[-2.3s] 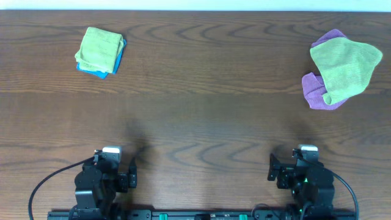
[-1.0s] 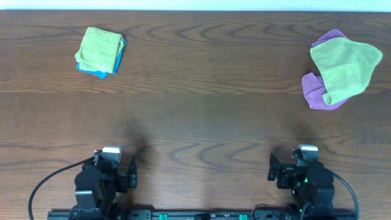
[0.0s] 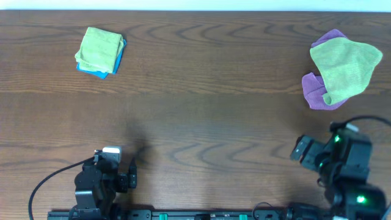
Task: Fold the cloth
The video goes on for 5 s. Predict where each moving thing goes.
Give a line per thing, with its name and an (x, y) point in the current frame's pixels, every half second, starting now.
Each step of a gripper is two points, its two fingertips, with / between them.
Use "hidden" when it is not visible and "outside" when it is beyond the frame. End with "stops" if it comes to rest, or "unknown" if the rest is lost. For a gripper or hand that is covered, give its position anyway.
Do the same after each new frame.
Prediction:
green cloth with white tag: (345, 67) (345, 67) (345, 67) (345, 67) (345, 67) (345, 67) (345, 66) (346, 65) (322, 64) (248, 79) (200, 100)
robot's right gripper: (300, 137)/(333, 152) (332, 107)/(367, 127) (330, 96)/(363, 107) (322, 92)/(352, 102) (323, 85)/(353, 94) (320, 89)/(342, 96) (331, 92)/(331, 92) (350, 74)/(350, 74) (331, 50)/(331, 50) (258, 54)/(258, 54) (194, 89)/(194, 89)

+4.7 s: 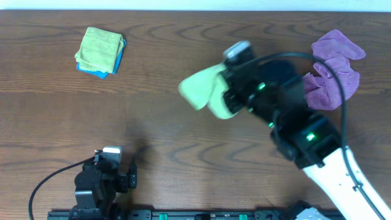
green cloth with white tag: (211, 90) (193, 107) (222, 84) (222, 84) (222, 84) (222, 84) (222, 84) (222, 84) (222, 85) (222, 85) (225, 91)
robot's right gripper: (215, 73)/(215, 73) (200, 80)/(200, 80) (257, 52)/(279, 53) (213, 86)/(233, 84) (202, 110)/(218, 102) (205, 119)/(219, 106) (209, 119)/(221, 106) (217, 108)/(217, 108) (227, 114)/(227, 114) (227, 102)/(227, 102) (241, 131)/(241, 131)

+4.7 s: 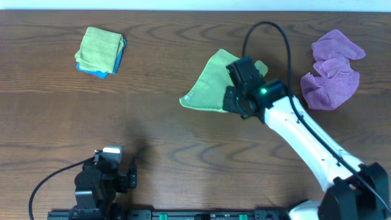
green cloth with white tag: (221, 83) (228, 99) (235, 114) (238, 122) stops
robot's left gripper: (104, 154)/(134, 158) (104, 154)/(134, 158) (104, 154)/(134, 158) (104, 154)/(134, 158) (104, 154)/(134, 158) (104, 154)/(134, 158) (104, 154)/(134, 158) (113, 141)/(142, 149) (145, 130)/(165, 136) (161, 122)/(174, 121) (178, 139)/(192, 133)
robot's right gripper: (235, 105)/(235, 105) (249, 146)/(249, 146) (245, 143)/(257, 152) (243, 142)/(259, 149) (250, 145)/(250, 145) (265, 158)/(265, 158) (269, 157)/(269, 157) stops

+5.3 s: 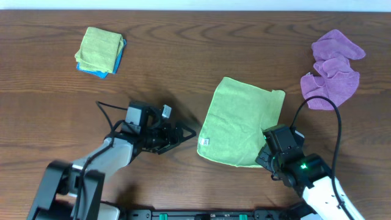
green cloth with white tag: (241, 123) (241, 123) (241, 123) (241, 124) (242, 126) (243, 127) (244, 115) (229, 88) (213, 77) (213, 92) (218, 102)
robot's left gripper: (181, 141)/(196, 133) (194, 139)/(208, 133) (199, 141)/(213, 131) (205, 142)/(217, 131) (205, 145)/(216, 136) (210, 150)/(214, 147) (210, 137)/(210, 137) (186, 66)/(187, 65) (168, 78)/(169, 78) (168, 104)/(168, 104) (179, 131)/(179, 131)
robot's right gripper: (268, 157)/(268, 157) (267, 157)/(267, 157) (266, 158)/(266, 158) (266, 158)/(266, 158) (265, 158)/(265, 158) (264, 158)/(264, 158) (255, 135)/(255, 135) (254, 85)/(254, 85) (243, 73)/(243, 73) (251, 109)/(251, 109) (260, 142)/(260, 142)

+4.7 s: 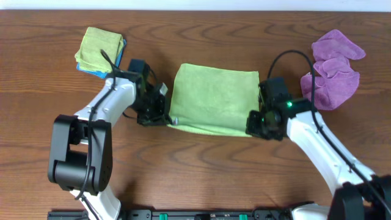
green cloth with white tag: (216, 101) (221, 103) (221, 97) (218, 92) (217, 89) stops
robot's left gripper: (172, 123)/(172, 122) (183, 122)/(183, 122) (185, 90)/(185, 90) (185, 75)/(185, 74) (184, 71)/(185, 71) (183, 63)/(183, 63) (169, 64)/(186, 57) (181, 49)/(181, 49) (194, 69)/(195, 69) (189, 75)/(189, 75) (189, 78)/(190, 78)
robot's right gripper: (253, 133)/(253, 133) (262, 123)/(262, 123) (256, 99)/(256, 99) (258, 90)/(258, 90) (256, 88)/(256, 88) (256, 82)/(256, 82) (250, 81)/(268, 83) (255, 78)/(283, 86) (263, 83)/(280, 101) (255, 88)/(267, 107) (251, 80)/(262, 98)

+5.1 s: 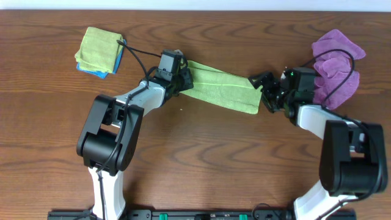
green cloth with white tag: (218, 87) (217, 86) (218, 82) (208, 76) (199, 72) (192, 73) (189, 74) stops
robot's left gripper: (189, 78)/(190, 78) (189, 78)/(190, 78) (190, 75)/(191, 75) (190, 75)/(191, 75) (190, 75)/(190, 75) (170, 61)/(171, 61) (159, 56)/(159, 56) (149, 70)/(167, 63) (152, 76)/(172, 67) (153, 88)/(171, 74) (160, 92)/(177, 76)
robot's right gripper: (248, 78)/(259, 95) (243, 88)/(244, 89) (244, 78)/(244, 78) (219, 64)/(219, 64) (204, 64)/(204, 64) (189, 64)/(191, 64) (173, 56)/(178, 56) (179, 69)/(204, 68) (225, 76)/(255, 72) (250, 124)/(280, 121) (263, 146)/(292, 148)

